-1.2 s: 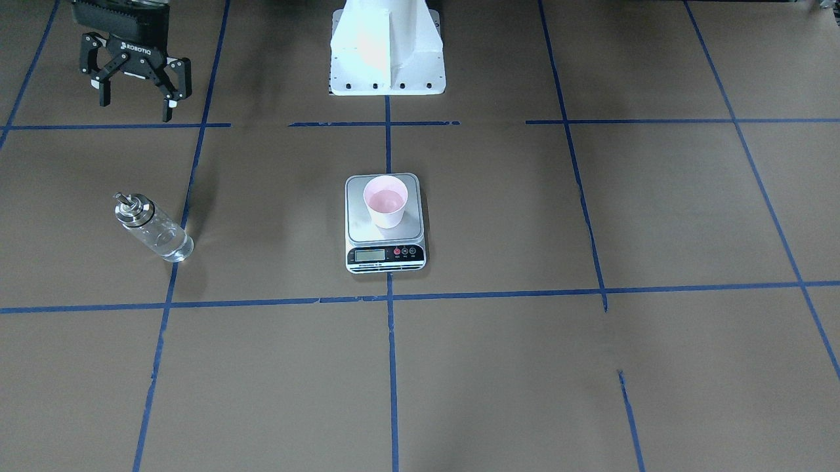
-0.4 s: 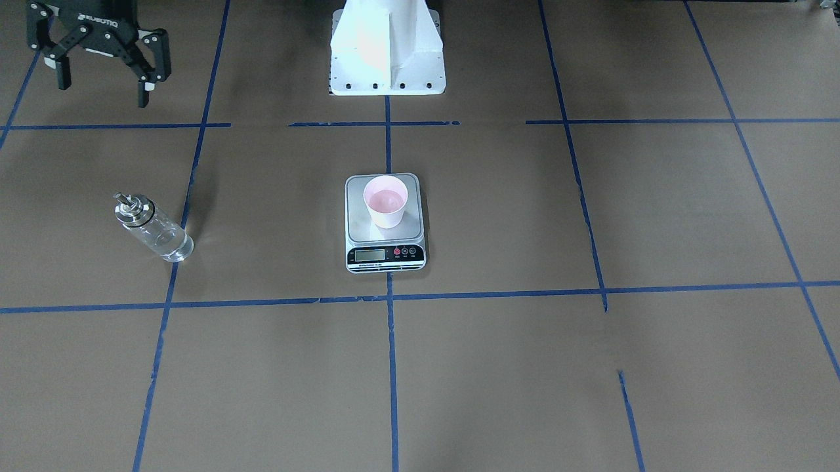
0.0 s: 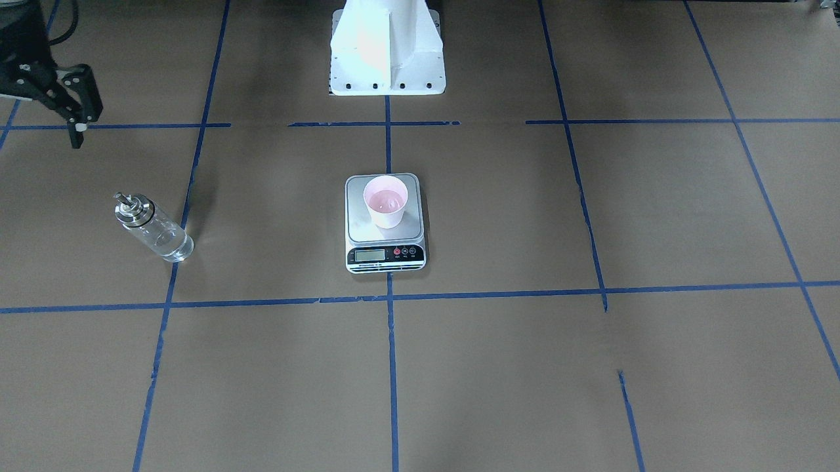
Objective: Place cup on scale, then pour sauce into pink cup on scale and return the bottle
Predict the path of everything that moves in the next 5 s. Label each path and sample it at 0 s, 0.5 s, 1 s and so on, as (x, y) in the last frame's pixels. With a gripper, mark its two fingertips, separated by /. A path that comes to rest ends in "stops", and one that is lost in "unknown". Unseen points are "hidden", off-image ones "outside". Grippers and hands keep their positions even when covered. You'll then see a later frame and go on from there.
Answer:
robot's right gripper: (75, 143)/outside outside outside outside outside outside outside outside stops

